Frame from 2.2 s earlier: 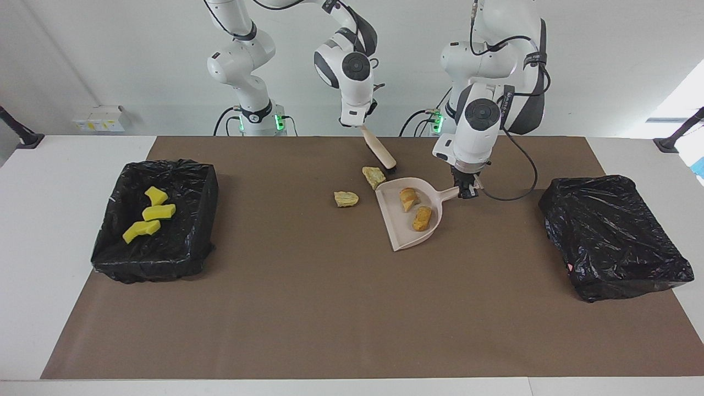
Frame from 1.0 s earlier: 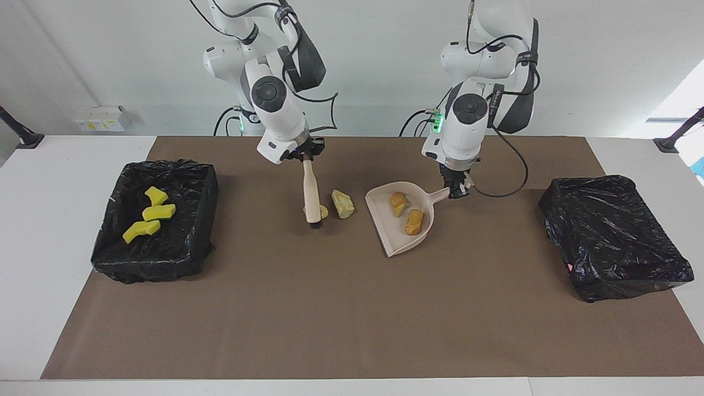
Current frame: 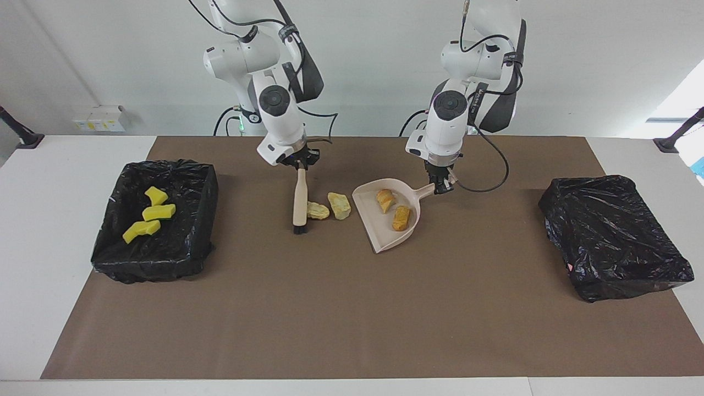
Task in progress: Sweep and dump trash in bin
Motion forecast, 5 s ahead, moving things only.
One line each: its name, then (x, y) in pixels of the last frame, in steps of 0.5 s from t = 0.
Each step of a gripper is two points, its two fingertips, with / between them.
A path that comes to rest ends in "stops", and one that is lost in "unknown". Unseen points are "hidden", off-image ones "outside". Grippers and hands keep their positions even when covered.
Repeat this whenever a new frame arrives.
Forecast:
wooden-handled brush: (300, 198) (331, 196) (362, 194) (352, 170) (378, 162) (387, 168) (387, 165) stops
pale pink dustpan: (388, 212) (397, 217) (406, 222) (424, 233) (467, 236) (513, 225) (574, 211) (636, 198) (645, 200) (670, 215) (677, 215)
pale yellow ridged bread piece: (317, 210) (357, 211) (398, 212) (421, 233) (465, 235) (511, 223) (571, 210) (631, 197) (640, 198) (608, 223) (613, 220)
pale yellow bread chunk: (340, 205) (380, 207) (420, 209) (439, 219) (479, 220) (524, 207) (587, 194) (650, 182) (660, 181) (616, 205) (575, 194)
golden bread wedge: (385, 200) (396, 210) (407, 220) (414, 245) (457, 250) (504, 237) (563, 223) (622, 209) (631, 210) (590, 229) (585, 229)
orange-brown nugget: (400, 218) (410, 224) (420, 231) (445, 243) (491, 245) (537, 232) (599, 219) (661, 206) (670, 207) (626, 245) (638, 272)
robot's left gripper: (433, 185)/(437, 193) (435, 186)/(439, 194) (446, 190)/(452, 198) (463, 196)/(471, 203) (502, 193)/(511, 201) (551, 179)/(560, 187) (632, 170)/(643, 178) (684, 153)/(696, 161) outside outside outside
robot's right gripper: (317, 168)/(324, 168) (367, 165)/(374, 164) (356, 163)/(363, 162) (346, 139)/(354, 138) (371, 136)/(379, 135) (379, 145)/(387, 144) (365, 139)/(391, 139) (327, 136)/(359, 132) (259, 152)/(294, 144) (199, 164)/(239, 158) (146, 173)/(188, 173)

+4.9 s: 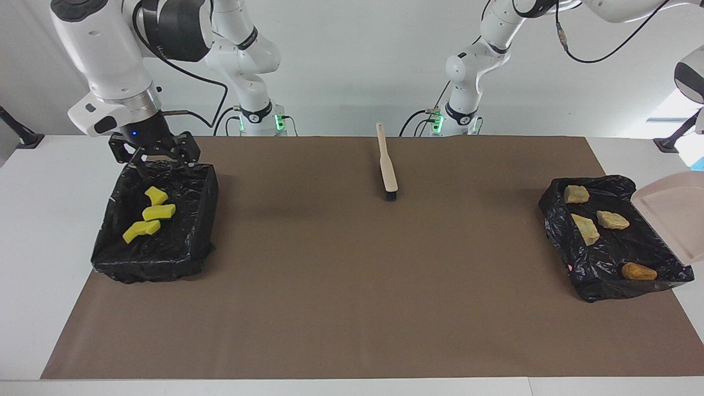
pale pink dustpan: (679, 215) (668, 218) (646, 198) (559, 219) (448, 242) (398, 258) (390, 260) stops
robot's left gripper: outside outside (691, 145)/outside (569, 163)/(583, 167) (445, 185)/(457, 188) (392, 210)/(402, 211) (388, 212)/(398, 213) (382, 211)/(403, 213) (428, 205)/(457, 204) (485, 182)/(517, 185) (511, 153)/(545, 156)
robot's right gripper: (147, 174)/(190, 173) (135, 150)/(175, 153) (139, 138)/(179, 140) stops

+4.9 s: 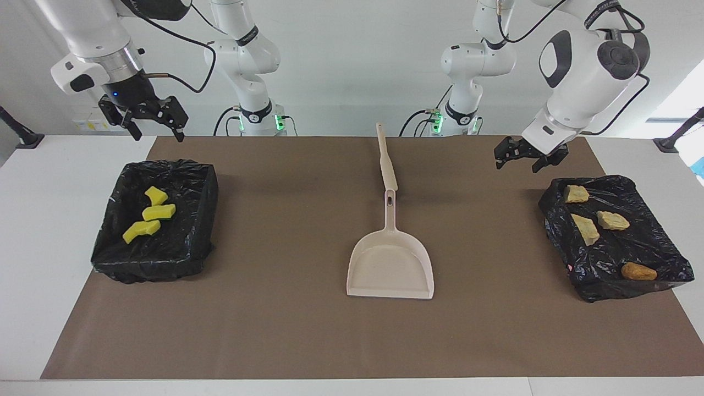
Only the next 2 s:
robot's left gripper: (508, 156)/(542, 160) (528, 124)/(565, 127) (529, 126)/(567, 128) (532, 131)/(571, 134) (529, 134)/(566, 137)

